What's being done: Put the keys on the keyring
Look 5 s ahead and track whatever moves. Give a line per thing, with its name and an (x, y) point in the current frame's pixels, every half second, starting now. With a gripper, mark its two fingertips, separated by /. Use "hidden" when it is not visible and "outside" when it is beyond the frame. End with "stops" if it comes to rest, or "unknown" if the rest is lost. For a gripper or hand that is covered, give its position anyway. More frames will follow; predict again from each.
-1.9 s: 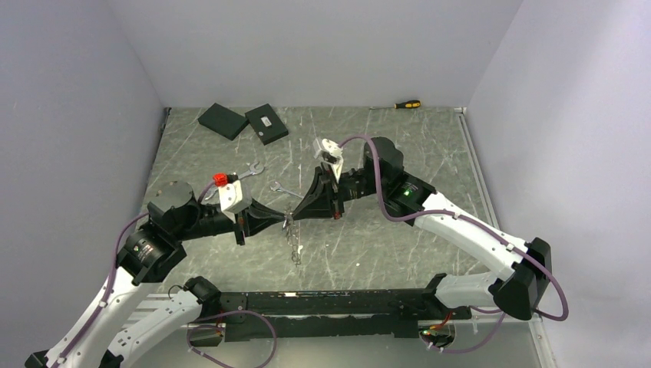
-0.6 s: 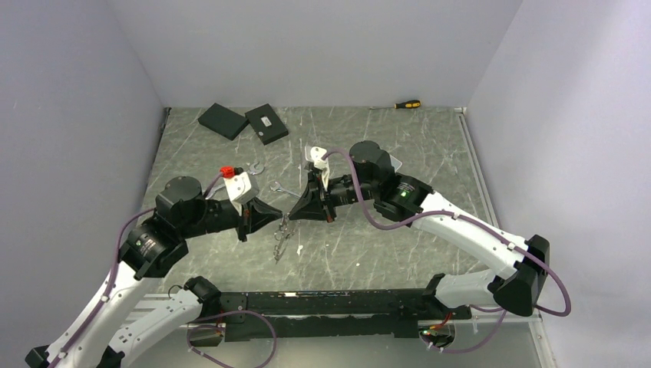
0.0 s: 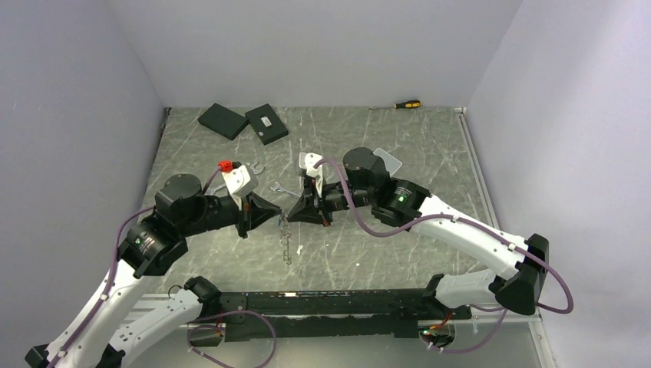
large metal keyring plate: (286, 237) (295, 230) (287, 228) (292, 234) (291, 235) (292, 237) (294, 240) (309, 243) (323, 238) stops
blue-headed key: (282, 217) (281, 214) (285, 213) (280, 217) (283, 218) (285, 221) (286, 228) stops
key with black tag: (287, 242) (298, 233) hidden (306, 243) (302, 242) (302, 241) hidden (322, 229) (331, 222) stops
robot's left gripper: (281, 209)/(281, 209) (279, 206)/(279, 206) (283, 206)/(283, 206) (281, 207)/(281, 207) (282, 209)/(282, 209) (286, 208)/(286, 208) (284, 220)/(284, 220) (285, 230)/(285, 230) stops
robot's right gripper: (287, 217)/(287, 217) (292, 209)/(292, 209) (289, 206)/(289, 206) (293, 212)/(293, 212) (291, 212)/(291, 212) (291, 210)/(291, 210) (295, 219)/(295, 219) (310, 234)/(310, 234) (329, 246)/(330, 243) (344, 233)/(359, 227) (334, 241)/(350, 234)

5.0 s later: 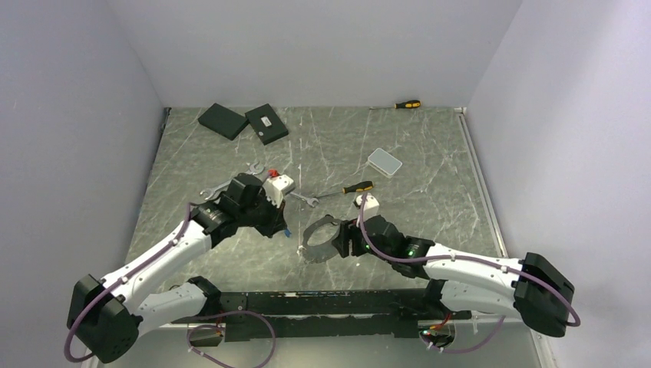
large metal keyring plate: (325, 240) (325, 240) (325, 240) (325, 240) (325, 240) (323, 239) (322, 239) (322, 240) (316, 240) (311, 249) (312, 248)
key with black tag: (332, 221) (332, 221) (332, 221) (333, 221) (333, 219) (332, 215) (331, 212) (332, 210) (326, 226) (323, 249) hidden
robot's left gripper: (286, 226)/(286, 226) (285, 223)/(285, 223) (282, 218)/(282, 218) (280, 216)/(280, 216) (280, 216)/(280, 216) (280, 216)/(280, 216) (279, 216)/(279, 216) (278, 216)/(278, 216) (281, 216)/(281, 216) (290, 207)/(290, 207) (297, 217)/(297, 217)
robot's right gripper: (333, 241)/(349, 234) (320, 246)/(329, 243) (318, 260)/(326, 259) (319, 256)/(325, 256) (320, 257)/(324, 258) (317, 256)/(321, 256) (314, 256)/(318, 256) (316, 255)/(317, 255) (321, 244)/(321, 243) (319, 244)/(319, 244) (316, 239)/(316, 239)

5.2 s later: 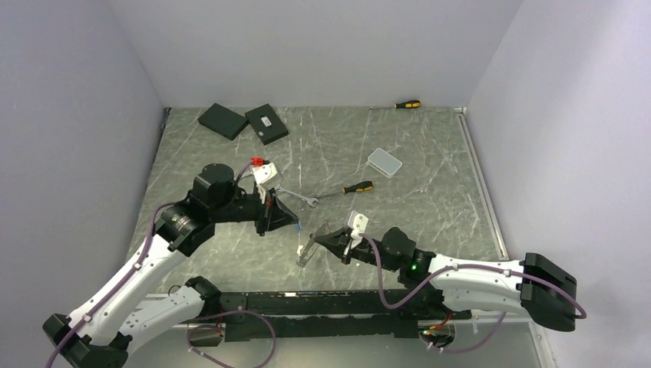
large metal keyring plate: (313, 244) (306, 232) (305, 233) (334, 284) (335, 287) (334, 284) (329, 270) (324, 257) stops
blue-headed key: (298, 226) (302, 224) (304, 225) (305, 226) (300, 226) (295, 226) (293, 222) (290, 219) stops
key with black tag: hidden (322, 240) (317, 238) (324, 248) (325, 249) (323, 248) (311, 244) (300, 240) stops
robot's left gripper: (298, 219)/(298, 219) (302, 218)/(302, 218) (304, 218)/(304, 218) (304, 218)/(304, 218) (298, 215)/(298, 215) (294, 219)/(294, 219) (293, 216)/(293, 216) (290, 213)/(290, 213) stops
robot's right gripper: (315, 238)/(315, 238) (311, 225)/(311, 225) (311, 224)/(311, 224) (310, 222)/(310, 221) (336, 238)/(347, 232) (349, 275)/(361, 274) (345, 275)/(346, 274) (324, 237)/(331, 234) (329, 231)/(341, 229) (326, 229)/(335, 227) (309, 226)/(319, 224)

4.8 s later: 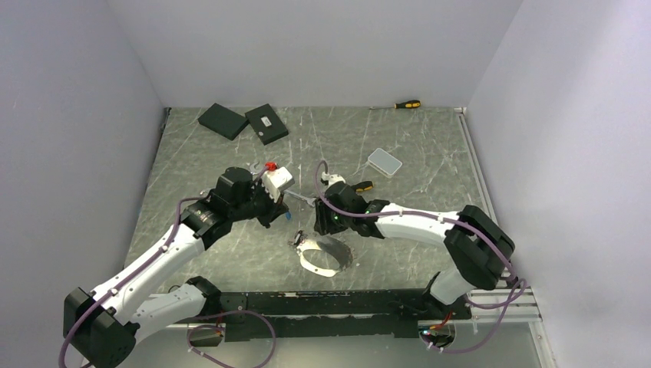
large metal keyring plate: (324, 254) (324, 254) (323, 254) (320, 252) (311, 232) (301, 249) (292, 265) (292, 265) (291, 265) (291, 264) (291, 259)
key with black tag: (298, 239) (298, 239) (298, 239) hidden hidden (284, 247) (253, 268) stops
robot's left gripper: (288, 209)/(288, 209) (287, 208)/(287, 208) (287, 207)/(287, 207) (287, 207)/(287, 207) (286, 207)/(286, 207) (285, 207)/(285, 207) (286, 207)/(286, 207) (281, 203)/(281, 203) (278, 201)/(278, 201) stops
robot's right gripper: (315, 228)/(325, 225) (311, 232)/(318, 231) (315, 233)/(315, 233) (310, 230)/(310, 230) (315, 229)/(315, 229) (312, 248)/(312, 248) (319, 272)/(319, 272) (305, 277)/(309, 265) (302, 283)/(304, 272) (303, 279)/(304, 272) (314, 247)/(317, 240)

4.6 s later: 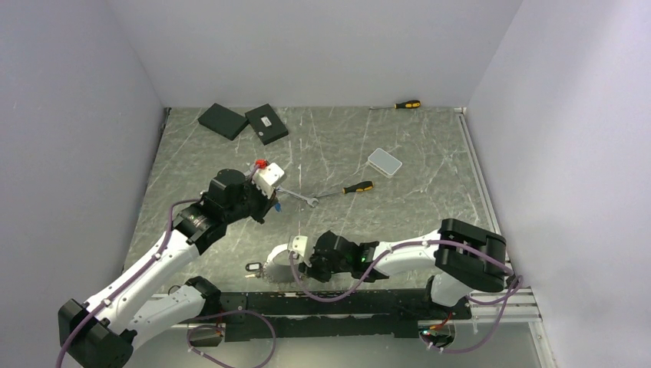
large metal keyring plate: (291, 263) (291, 257) (292, 250) (292, 249) (291, 249) (290, 249) (289, 249) (288, 249) (295, 247) (305, 244) (309, 236)
blue-headed key: (278, 206) (278, 207) (279, 207) (279, 207) (279, 207) (279, 207) (279, 207) (279, 207) (283, 209) (290, 211) (294, 214)
key with black tag: (253, 268) (254, 268) (255, 267) (255, 267) (255, 267) (256, 267) (256, 267) (256, 267) (272, 268) (293, 270) (302, 264)
robot's left gripper: (277, 200)/(277, 200) (277, 200)/(277, 200) (277, 201)/(277, 201) (277, 201)/(277, 201) (277, 201)/(277, 201) (277, 200)/(277, 200) (277, 200)/(277, 200) (277, 200)/(277, 200) (278, 201)/(278, 201) (289, 205)/(289, 205) (291, 208)/(291, 208)
robot's right gripper: (304, 273)/(305, 266) (315, 236)/(319, 229) (321, 236)/(327, 229) (314, 237)/(318, 232) (306, 253)/(309, 250) (309, 252)/(313, 250) (306, 252)/(310, 249) (307, 251)/(307, 251) (312, 257)/(312, 257) (304, 242)/(304, 241) (306, 224)/(306, 224)

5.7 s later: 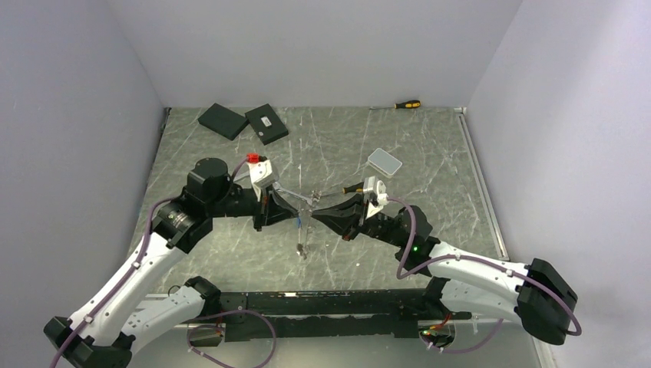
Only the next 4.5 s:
large metal keyring plate: (307, 220) (314, 225) (312, 223) (315, 222) (315, 222) (314, 222) (313, 224) stops
key with black tag: (300, 249) (324, 264) (313, 258) (313, 257) (306, 253) (298, 254) (297, 256) (301, 260) (304, 266) (307, 261)

